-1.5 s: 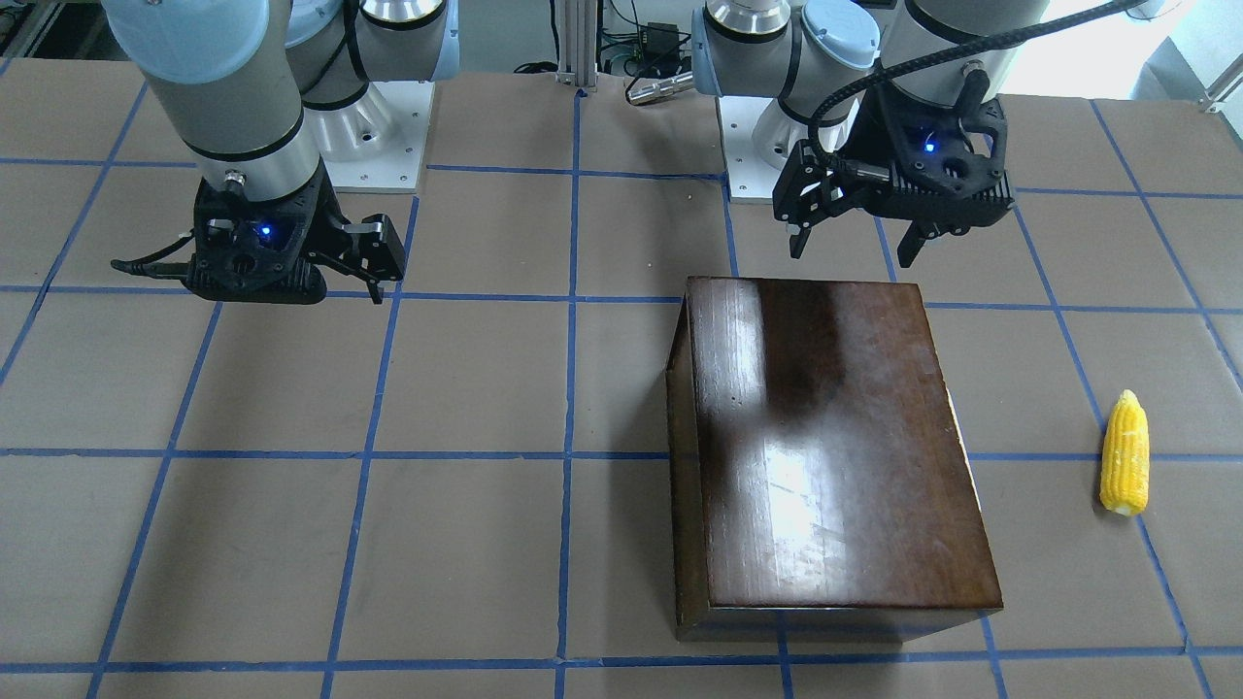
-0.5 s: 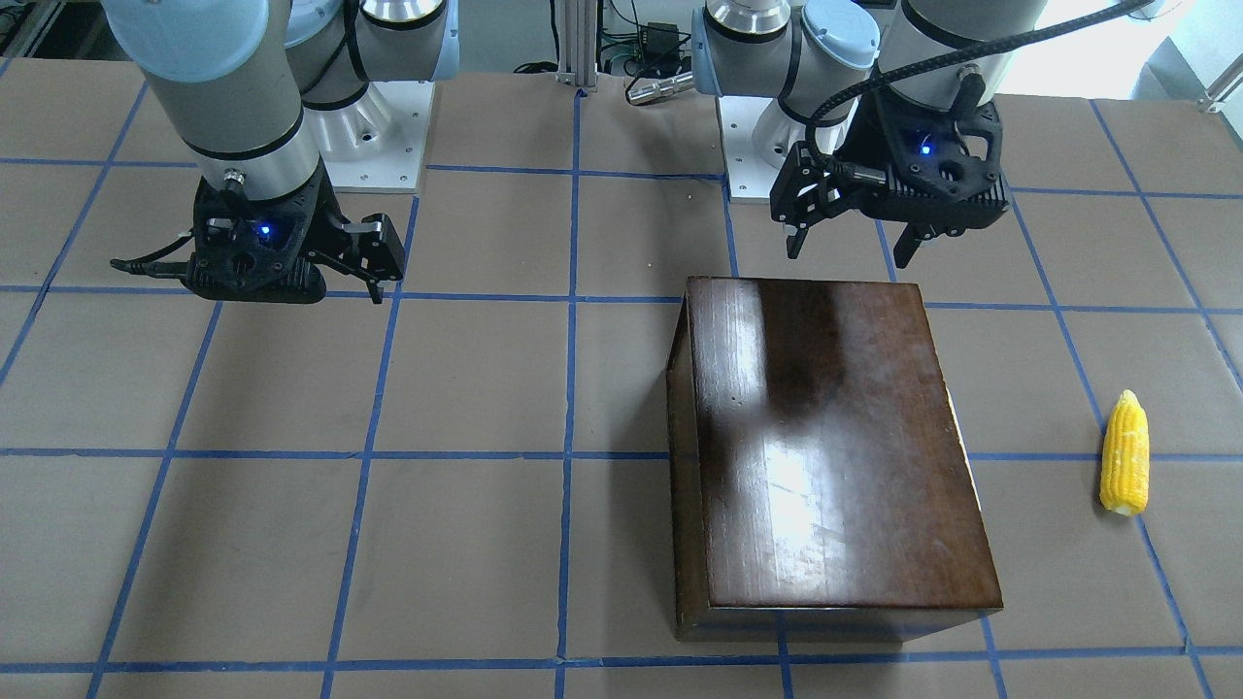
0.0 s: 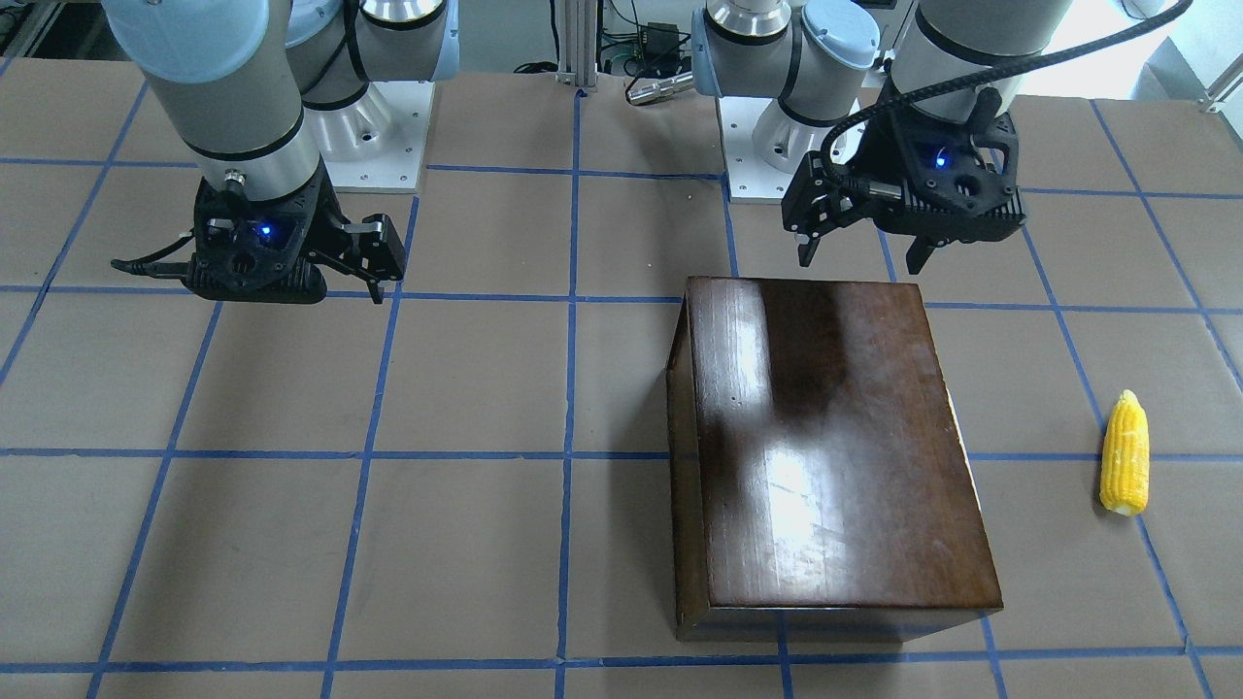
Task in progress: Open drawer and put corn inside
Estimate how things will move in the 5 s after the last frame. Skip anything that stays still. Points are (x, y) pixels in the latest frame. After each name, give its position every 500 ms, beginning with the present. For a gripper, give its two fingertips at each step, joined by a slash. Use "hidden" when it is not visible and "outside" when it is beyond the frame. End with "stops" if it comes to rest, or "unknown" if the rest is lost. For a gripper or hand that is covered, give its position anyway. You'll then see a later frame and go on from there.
robot's left gripper: (904, 268)/(806, 260) (994, 289)/(898, 284) (1078, 337)/(989, 323) (1091, 391)/(1014, 376) (1048, 423)/(980, 411) (1026, 439)/(962, 428) (1019, 451)/(956, 440) (1010, 458)/(949, 446) (1005, 461)/(945, 450) (1004, 464)/(944, 453) (1019, 471)/(958, 460)

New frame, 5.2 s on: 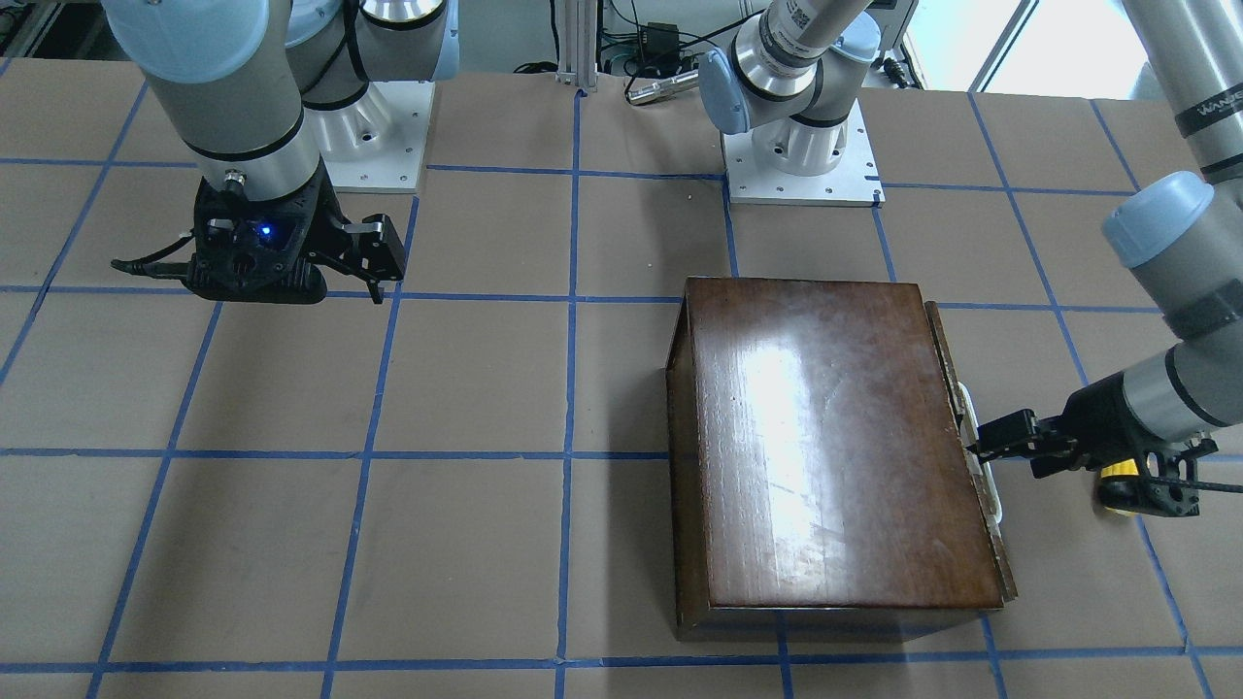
wooden drawer: (921, 450) (942, 450) (963, 450) (980, 450) (986, 450) stops
robot's left gripper: (1026, 470)/(965, 460) (1048, 468)/(988, 458) (1075, 461)/(1017, 453) (1094, 457)/(1037, 449) (1099, 455)/(1042, 448) (1112, 450)/(1054, 443) (1132, 444)/(1070, 438) (1189, 426)/(1115, 411) (1213, 433)/(1137, 404) (1195, 450)/(1124, 420) (1169, 461)/(1102, 433)

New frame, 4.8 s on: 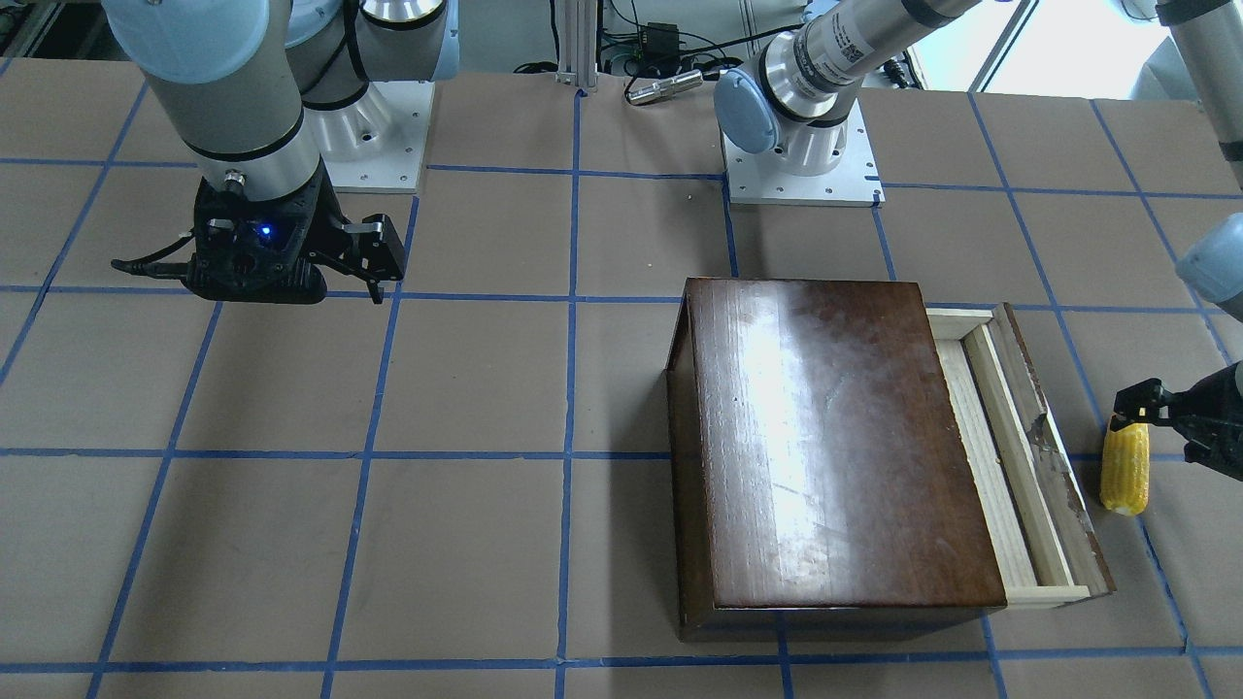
yellow corn cob: (1125, 454) (1125, 454) (1125, 454) (1138, 450) (1163, 442) (1188, 434) (1188, 409) (1170, 369) (1114, 378) (1056, 389) (1007, 399)
robot's left gripper: (1183, 456)/(1113, 427) (1160, 465)/(1094, 437) (1154, 471)/(1092, 445) (1136, 468)/(1105, 455) (1138, 465)/(1118, 457) (1177, 456)/(1155, 449) (1210, 413)/(1186, 407) (1169, 375)/(1143, 372) (1070, 376)/(1046, 375) (1021, 396)/(999, 396) (997, 406)/(976, 406)

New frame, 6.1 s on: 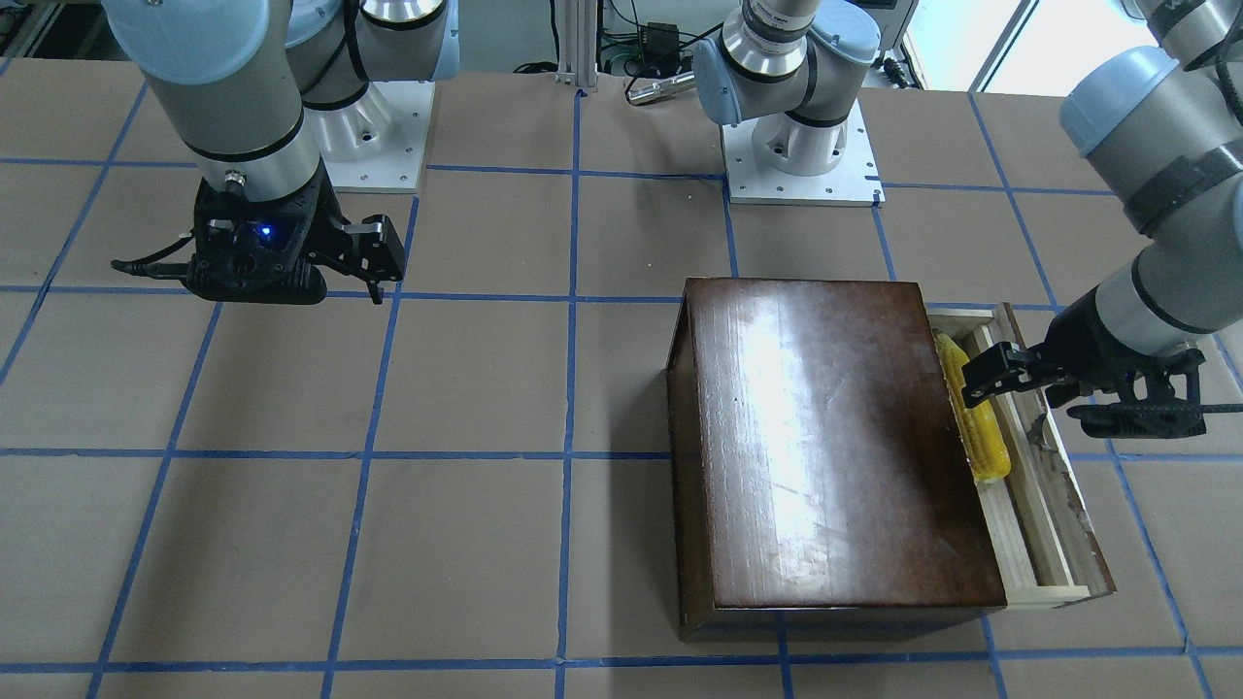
robot's left gripper: (1048, 392)/(969, 391) (1021, 321)/(930, 317) (878, 258)/(783, 253) (862, 245)/(764, 239) (889, 242)/(792, 236) stops

